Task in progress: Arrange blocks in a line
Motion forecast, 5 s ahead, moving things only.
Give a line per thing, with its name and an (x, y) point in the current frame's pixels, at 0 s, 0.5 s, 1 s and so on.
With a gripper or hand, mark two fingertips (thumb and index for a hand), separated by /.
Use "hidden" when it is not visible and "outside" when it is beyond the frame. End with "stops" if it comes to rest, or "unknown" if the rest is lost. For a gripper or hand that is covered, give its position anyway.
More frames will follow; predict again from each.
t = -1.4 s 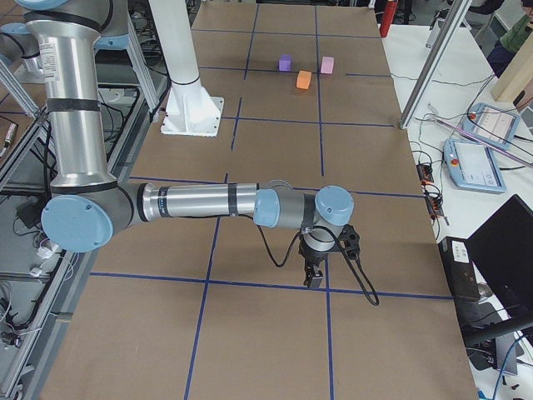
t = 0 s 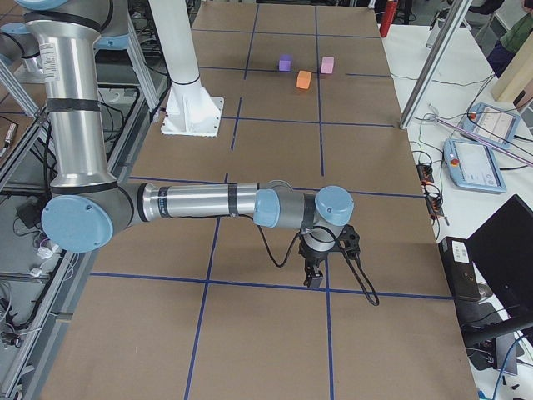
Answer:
robot's left gripper: outside (304, 4)/(303, 11) (312, 27)/(310, 33) (311, 50)/(307, 57) (307, 68)/(302, 75) (302, 75)/(299, 82) (302, 73)/(299, 82) (301, 76)/(298, 84) (302, 77)/(299, 86) (301, 80)/(298, 87) (306, 70)/(305, 76)

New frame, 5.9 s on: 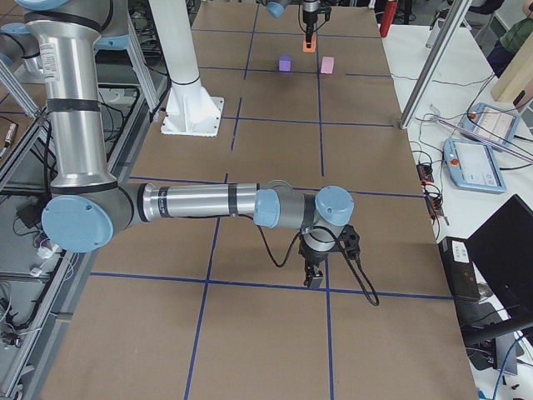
orange block: (309, 43) (308, 51) (307, 57) (306, 62) stops
robot's left gripper: (306, 46)/(304, 51) (303, 53)/(302, 59) (304, 59)/(303, 64) (302, 64)/(301, 69) (302, 64)/(301, 70) (301, 65)/(301, 70) (302, 65)/(301, 70) (302, 65)/(301, 71) (301, 63)/(300, 71) (302, 58)/(301, 66) (303, 51)/(302, 58)

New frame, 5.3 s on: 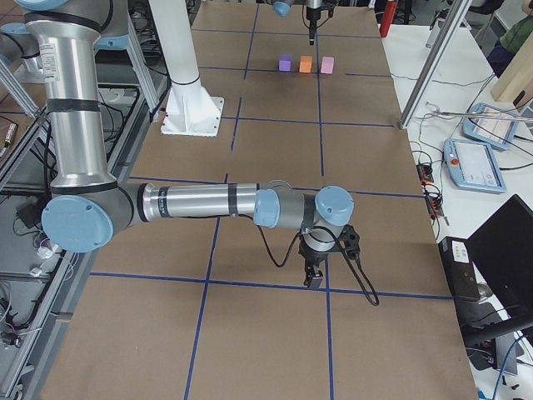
person's hand: outside outside outside (503, 65)/(505, 70) (503, 63)/(505, 68) (504, 62)/(505, 67) (502, 63)/(504, 68) (500, 64)/(502, 69) (493, 60)/(495, 65) (481, 51)/(483, 56) (482, 51)/(484, 56)
robot's left gripper: (309, 40)/(307, 48) (312, 15)/(308, 24) outside/(300, 4) outside/(295, 1) outside stops

